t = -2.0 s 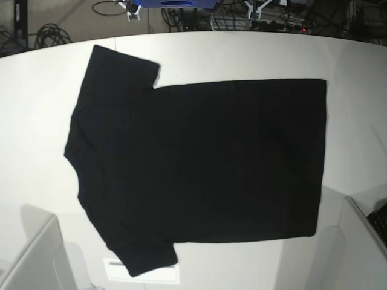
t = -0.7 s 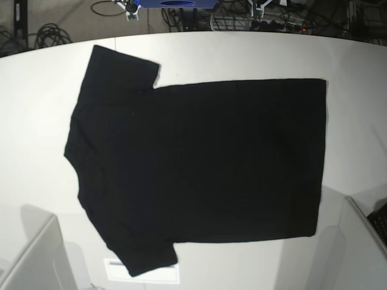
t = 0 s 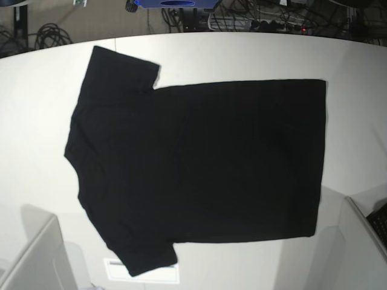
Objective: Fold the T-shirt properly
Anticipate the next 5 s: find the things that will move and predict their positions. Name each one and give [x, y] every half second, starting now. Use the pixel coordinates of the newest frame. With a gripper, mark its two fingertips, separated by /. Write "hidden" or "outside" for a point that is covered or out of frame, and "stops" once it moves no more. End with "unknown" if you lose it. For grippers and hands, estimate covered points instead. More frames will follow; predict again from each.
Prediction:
black T-shirt: [186, 161] [186, 161] [186, 161] [186, 161] [186, 161] [186, 161] [186, 161] [186, 158] [184, 149] [184, 147] [187, 157]
grey shirt with lettering: hidden hidden hidden hidden hidden [3, 156] [10, 153] stops
robot's left gripper: outside [294, 14]/[294, 14] [336, 44]/[336, 44] [342, 49]/[334, 51] [341, 62]/[333, 66] [337, 74]/[330, 78] [333, 78]/[327, 83] [325, 85]/[319, 90] [314, 82]/[314, 82] [330, 82]/[329, 82] [325, 125]/[325, 126]
robot's right gripper: outside [59, 43]/[59, 42] [92, 90]/[77, 82] [80, 82]/[68, 70] [96, 87]/[84, 78] [94, 81]/[93, 80] [94, 81]/[94, 81] [93, 81]/[93, 81] [88, 68]/[88, 68] [92, 71]/[91, 71] [89, 128]/[89, 128]

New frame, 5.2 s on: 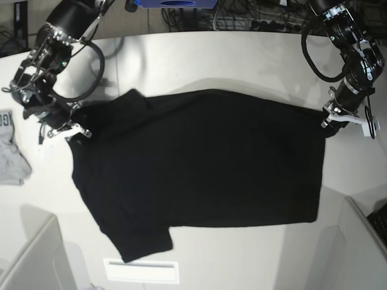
black T-shirt: [189, 164] [189, 171] [189, 174] [189, 174] [189, 175] [189, 175] [189, 175] [190, 167] [192, 147] [194, 128] [196, 114]
robot's left gripper: [326, 136]/[326, 136] [324, 150]/[324, 150] [321, 161]/[321, 161] [318, 162]/[318, 163] [350, 140]/[336, 160] [323, 125]/[311, 145] [312, 128]/[312, 128] [315, 131]/[314, 131] [318, 116]/[318, 116] [321, 77]/[321, 77] [319, 54]/[319, 54]
robot's right gripper: [87, 145]/[86, 145] [84, 170]/[84, 169] [92, 185]/[91, 184] [90, 183]/[89, 182] [61, 157]/[53, 146] [65, 115]/[60, 102] [66, 134]/[66, 118] [68, 134]/[68, 128] [68, 121]/[67, 120] [63, 88]/[63, 87] [65, 72]/[64, 71]

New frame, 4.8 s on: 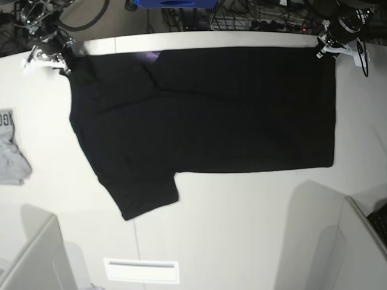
black T-shirt: [196, 116] [198, 109] [197, 107] [200, 105] [203, 104] stops
robot's left gripper: [319, 59]/[319, 60] [319, 51]/[319, 51] [319, 51]/[319, 51] [349, 41]/[338, 55] [383, 53]/[374, 71] [374, 104]/[374, 104] [380, 110]/[380, 110] [380, 113]/[380, 113] [371, 109]/[357, 122] [352, 152]/[334, 164] [336, 160]/[329, 164]
robot's right gripper: [65, 74]/[64, 72] [65, 68]/[64, 67] [65, 63]/[65, 62] [63, 64]/[58, 51] [61, 112]/[53, 100] [93, 189]/[82, 176] [114, 185]/[99, 179] [124, 181]/[113, 178] [117, 180]/[117, 180] stops

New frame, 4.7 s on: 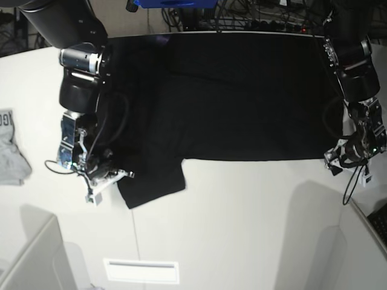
black T-shirt: [203, 104] [203, 102] [202, 100] [203, 93] [204, 81] [206, 76] [205, 74] [205, 72] [205, 72] [205, 73] [204, 83]
robot's left gripper: [347, 156]/[328, 167] [333, 160]/[332, 160] [331, 155]/[330, 156] [347, 132]/[346, 132] [345, 108]/[344, 108] [344, 97]/[343, 97] [345, 97]/[343, 97] [343, 88]/[342, 87] [351, 87]/[336, 84] [342, 91]/[342, 91] [325, 95]/[325, 95]
robot's right gripper: [118, 180]/[117, 180] [117, 179]/[117, 179] [104, 185]/[103, 185] [92, 169]/[91, 169] [87, 130]/[86, 130] [92, 96]/[91, 95] [85, 78]/[85, 78] [85, 74]/[85, 74] [87, 75]/[80, 72] [93, 86]/[93, 86] [101, 98]/[101, 98]

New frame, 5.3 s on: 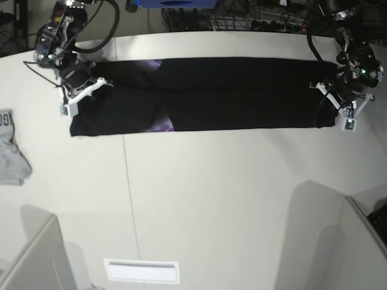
black T-shirt: [203, 95] [200, 93] [200, 93] [201, 92] [218, 90] [196, 91] [189, 91] [182, 91] stops
robot's left gripper: [329, 108]/[329, 108] [353, 103]/[353, 103] [345, 98]/[329, 103] [323, 99]/[322, 100] [336, 96]/[334, 96] [284, 100]/[282, 99] [228, 101]/[226, 101] [212, 100]/[210, 99] [207, 93]/[205, 92] [209, 96]/[207, 95] [211, 93]/[209, 92]
robot's right gripper: [98, 101]/[98, 101] [104, 103]/[104, 103] [104, 103]/[104, 103] [105, 101]/[105, 101] [108, 104]/[108, 104] [106, 104]/[106, 104] [106, 100]/[106, 100] [106, 100]/[106, 100] [106, 103]/[106, 103] stops

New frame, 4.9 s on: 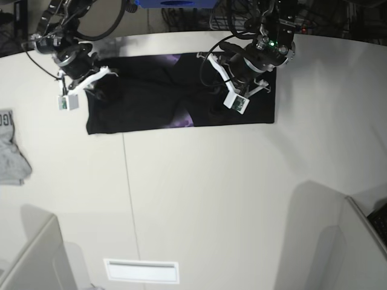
black T-shirt: [181, 91] [181, 91] [181, 91] [181, 91] [181, 91] [181, 91] [181, 91] [162, 90] [163, 96] [173, 98] [177, 97]
robot's left gripper: [212, 92]/[210, 91] [209, 97]/[207, 96] [194, 96]/[177, 85] [221, 105]/[221, 105] [333, 69]/[333, 69] [326, 72]/[326, 72] [270, 88]/[270, 88] [236, 90]/[236, 90] [205, 95]/[205, 95] stops
robot's right gripper: [104, 103]/[104, 102] [104, 103]/[104, 103] [105, 103]/[105, 103] [103, 103]/[103, 103] [95, 111]/[74, 106] [109, 106]/[89, 103] [113, 102]/[102, 101] [97, 101]/[94, 100] [125, 115]/[122, 115] [158, 111]/[155, 112] [171, 113]/[168, 113]

